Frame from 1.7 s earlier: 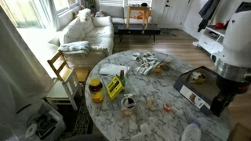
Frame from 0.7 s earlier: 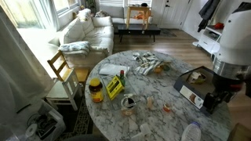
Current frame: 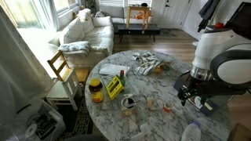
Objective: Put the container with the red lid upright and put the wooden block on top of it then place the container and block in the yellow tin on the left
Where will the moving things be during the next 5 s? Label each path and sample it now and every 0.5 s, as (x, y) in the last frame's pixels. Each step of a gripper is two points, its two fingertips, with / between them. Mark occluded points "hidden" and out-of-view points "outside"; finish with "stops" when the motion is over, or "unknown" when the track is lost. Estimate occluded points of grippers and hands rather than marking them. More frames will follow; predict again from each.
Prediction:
small container with red lid: (167, 107) (167, 107) (167, 107) (167, 107) (167, 107) (168, 107) (169, 105) (170, 104) (171, 103) hidden hidden
gripper: (201, 103)/(184, 104) (200, 103)/(183, 103) (194, 101)/(177, 99) (183, 103)/(169, 97) (178, 106)/(165, 99) (175, 109)/(164, 103) (171, 110)/(164, 106) (173, 106)/(166, 103) (176, 102)/(169, 99) (178, 101)/(171, 99) (180, 103)/(167, 100)

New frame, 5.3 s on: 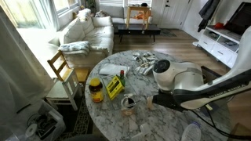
small container with red lid: hidden (171, 106) (171, 106) (171, 106) (171, 106) (171, 106) (170, 106) (168, 105) (169, 102) hidden hidden
gripper: (181, 102)/(166, 98) (181, 99)/(166, 94) (183, 104)/(169, 96) (184, 105)/(171, 96) (187, 111)/(173, 102) (182, 112)/(169, 103) (175, 111)/(169, 105) (172, 108)/(165, 103) (172, 103)/(165, 99) (177, 98)/(170, 95) (177, 100)/(169, 97)

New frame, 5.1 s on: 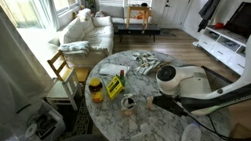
wooden block: (150, 103) (150, 103) (150, 103) (150, 103) (150, 103) (150, 103) (150, 103) (150, 103) (150, 103) (151, 103) (156, 100)
gripper: (176, 101)/(169, 98) (176, 102)/(167, 99) (178, 102)/(164, 97) (172, 97)/(158, 92) (167, 102)/(152, 97) (169, 100)/(155, 96) (168, 100)/(154, 96) (162, 99)/(148, 95) (159, 101)/(147, 98) (154, 102)/(149, 101) (157, 99)/(153, 98)

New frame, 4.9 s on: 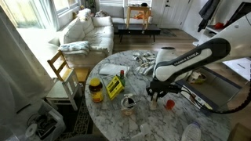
wooden block: (154, 103) (161, 94) (169, 102) (174, 105) (173, 103) stops
gripper: (156, 101)/(152, 100) (162, 94)/(158, 93) (171, 101)/(166, 100) (176, 104)/(172, 104) (174, 102)/(170, 101) (175, 101)/(170, 101) (174, 101)/(170, 100) (177, 100)/(167, 99) (179, 101)/(165, 100) (178, 103)/(165, 102) (176, 105)/(166, 104)

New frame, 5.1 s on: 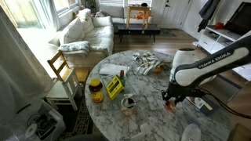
small container with red lid: (170, 105) (169, 105) (167, 96) (155, 94) (141, 92) (134, 92) (130, 95) (129, 98) (128, 101) stops
wooden block: (172, 103) (171, 102) (169, 93) (158, 90) (144, 88) (137, 88) (133, 90) (132, 94) (132, 97) stops
gripper: (174, 105)/(167, 105) (173, 105)/(166, 104) (172, 95)/(164, 96) (160, 87)/(153, 89) (145, 89)/(138, 92) (138, 89)/(131, 92) (136, 89)/(130, 93) (132, 96)/(126, 100) (133, 97)/(128, 102) stops

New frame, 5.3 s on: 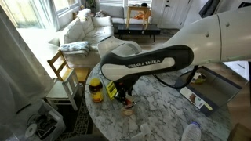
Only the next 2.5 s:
gripper: (131, 98)/(127, 104) (131, 98)/(127, 104) (131, 97)/(127, 103) (131, 93)/(124, 104) (129, 91)/(121, 102) (129, 76)/(120, 86)

